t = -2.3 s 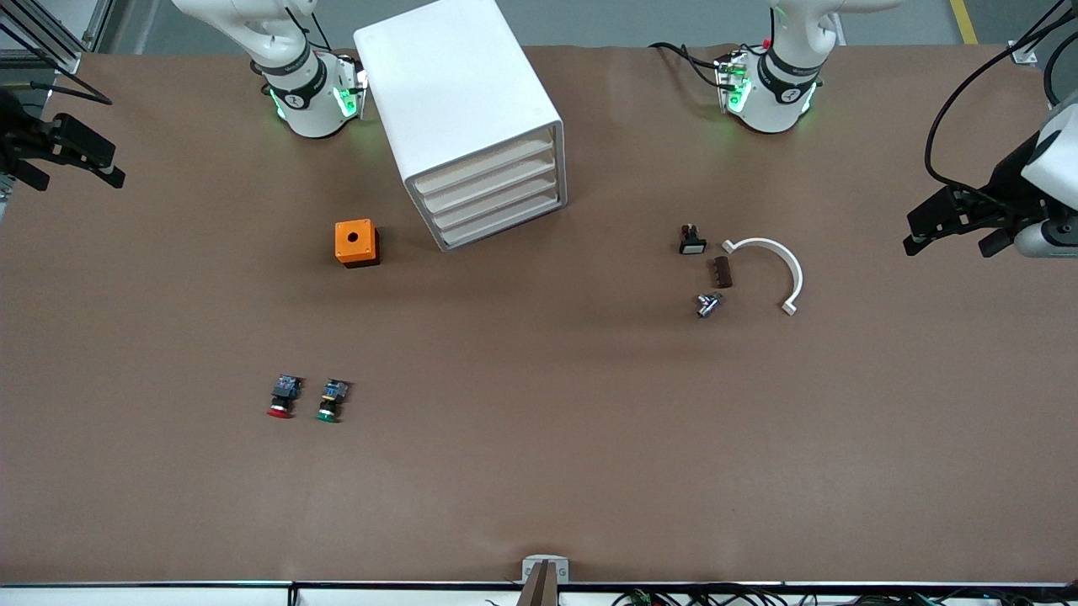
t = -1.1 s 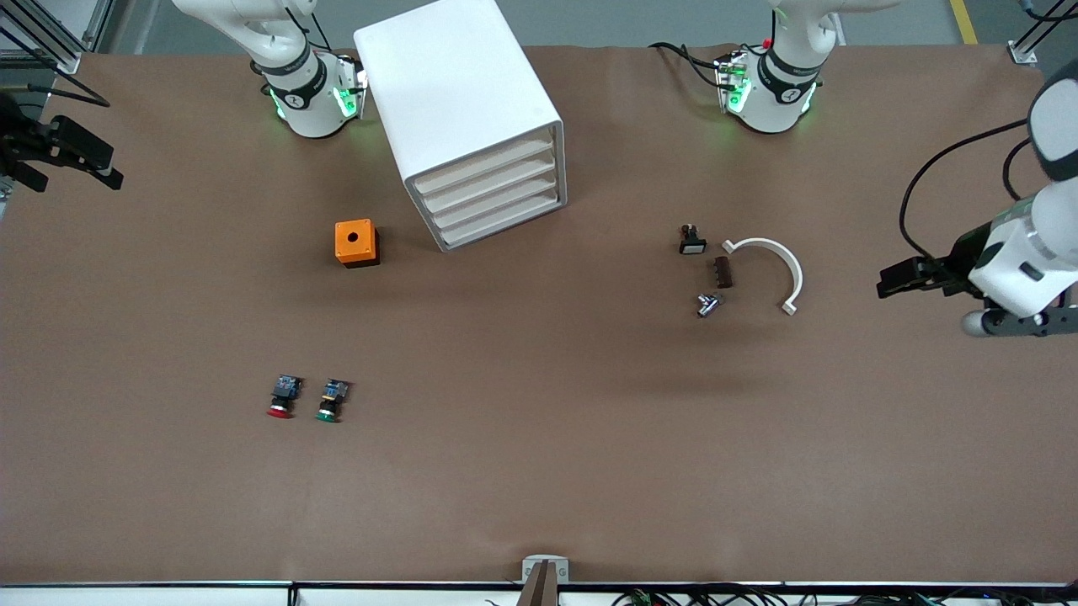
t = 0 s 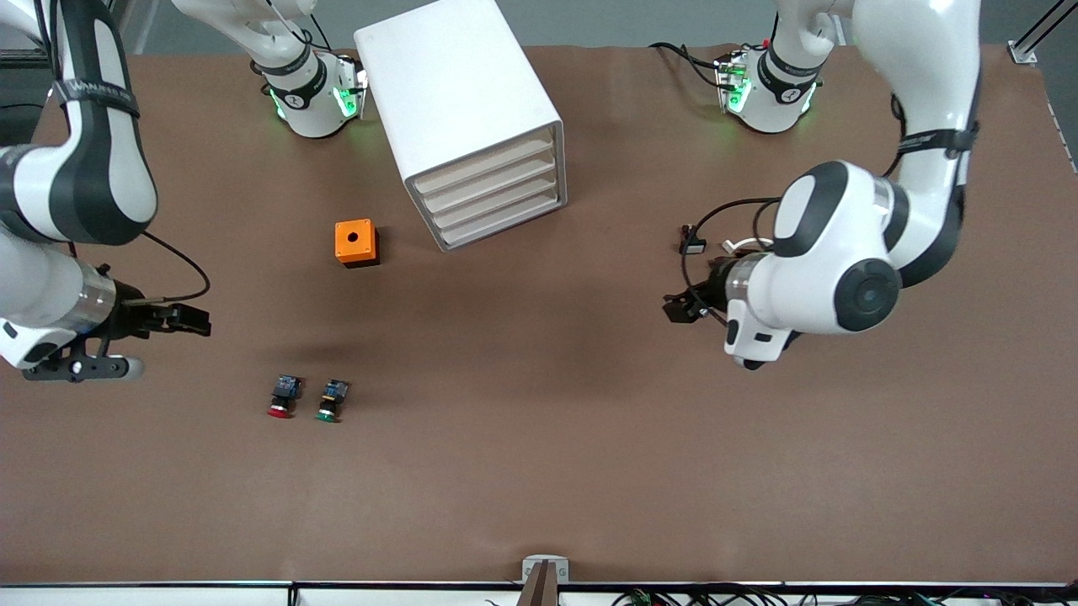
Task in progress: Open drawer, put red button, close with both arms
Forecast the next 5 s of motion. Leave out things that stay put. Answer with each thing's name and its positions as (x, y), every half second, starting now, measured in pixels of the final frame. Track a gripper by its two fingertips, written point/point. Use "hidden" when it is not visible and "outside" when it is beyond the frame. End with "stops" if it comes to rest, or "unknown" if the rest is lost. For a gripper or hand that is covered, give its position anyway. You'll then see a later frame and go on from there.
red push button: (283, 396) (283, 396) (283, 396) (283, 396) (283, 396) (277, 386) (271, 374) (295, 342) (382, 275) (464, 232) (507, 210)
white drawer: (465, 114) (465, 114) (465, 114) (465, 114) (465, 114) (468, 123) (471, 132) (479, 152) (492, 185) (497, 195) (497, 195)
robot's left gripper: (671, 300)/(714, 270) (590, 286)/(610, 238) (555, 256)/(561, 211) (534, 228)/(533, 192) (520, 200)/(517, 174) (518, 166)/(516, 152) (516, 163)/(516, 159) (525, 182)/(524, 179) (539, 213)/(538, 209) (544, 222)/(543, 216) (548, 244)/(552, 215)
robot's right gripper: (147, 331)/(204, 329) (190, 371)/(241, 373) (234, 383)/(279, 392) (257, 387)/(298, 397) (264, 383)/(304, 395) (278, 386)/(298, 392) (262, 374)/(280, 381) (291, 323)/(308, 337) (399, 256)/(414, 273) (479, 217)/(491, 234) (516, 193)/(527, 209)

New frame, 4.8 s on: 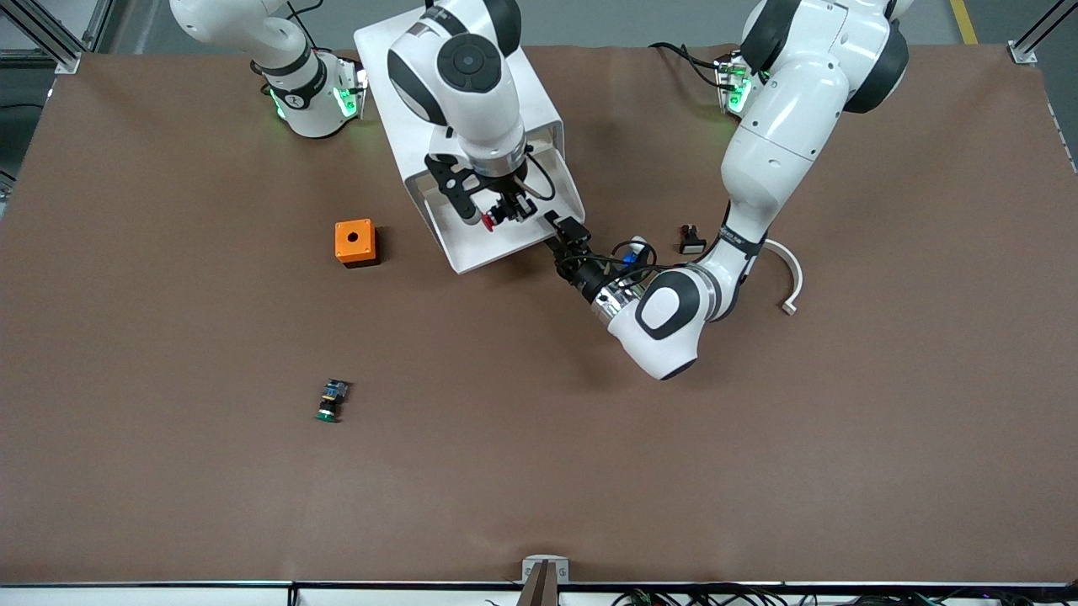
red push button: (502, 212) (516, 208) (528, 204) (530, 205) (531, 205) (531, 205) (531, 205) hidden hidden hidden hidden
white drawer: (497, 195) (497, 195) (497, 195) (497, 195) (497, 195) (497, 195) (497, 195) (496, 194) (494, 187) (485, 167) (475, 142)
robot's left gripper: (545, 234)/(547, 213) (553, 263)/(565, 227) (558, 275)/(586, 236) (562, 318)/(595, 284) (551, 342)/(590, 313) (546, 337)/(588, 312) (524, 308)/(567, 288) (502, 276)/(546, 258) (495, 259)/(537, 241) (485, 241)/(525, 220) (476, 227)/(513, 202)
robot's right gripper: (509, 199)/(521, 216) (520, 191)/(531, 207) (532, 193)/(542, 210) (535, 190)/(545, 207) (533, 184)/(551, 214) (479, 202)/(513, 238) (337, 250)/(388, 275) (181, 265)/(238, 276) (105, 257)/(163, 263) (78, 256)/(139, 262) (52, 248)/(119, 254)

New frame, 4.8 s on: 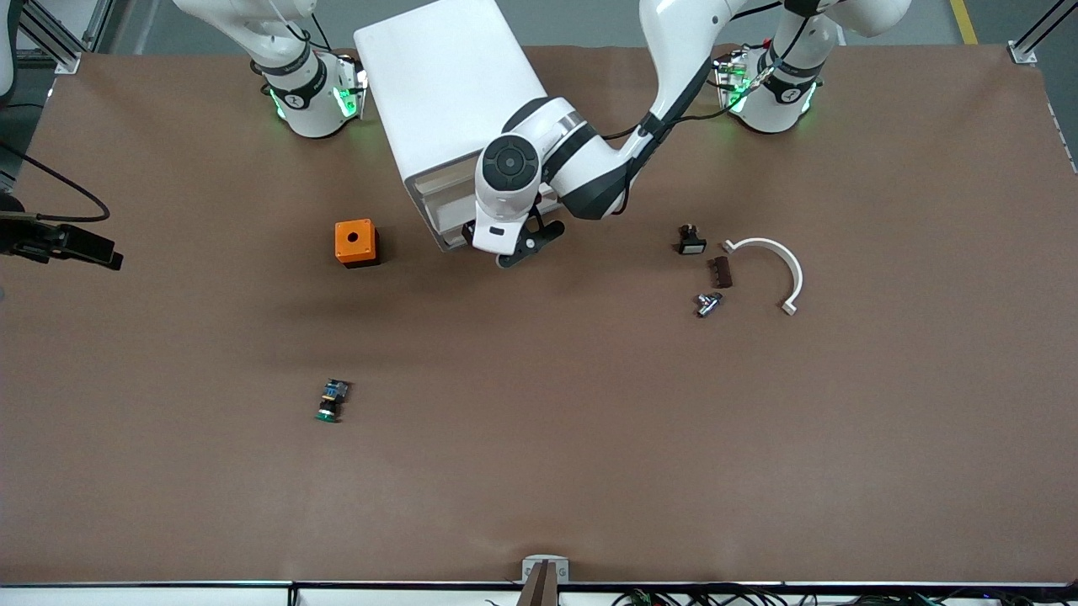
white drawer: (480, 155) (467, 119) stops
robot's left gripper: (480, 234)/(518, 210) (472, 218)/(507, 190) (474, 223)/(508, 194) (493, 275)/(529, 242) (588, 296)/(636, 271) (737, 280)/(792, 266) (833, 272)/(894, 264) (874, 249)/(938, 247) (871, 235)/(934, 233) (871, 223)/(936, 222) (880, 227)/(946, 226)
robot's right gripper: (50, 256)/(116, 263) (47, 226)/(118, 230) (46, 211)/(116, 216) (46, 200)/(117, 204) (44, 201)/(115, 204) (48, 194)/(118, 196) (47, 198)/(118, 196) stops

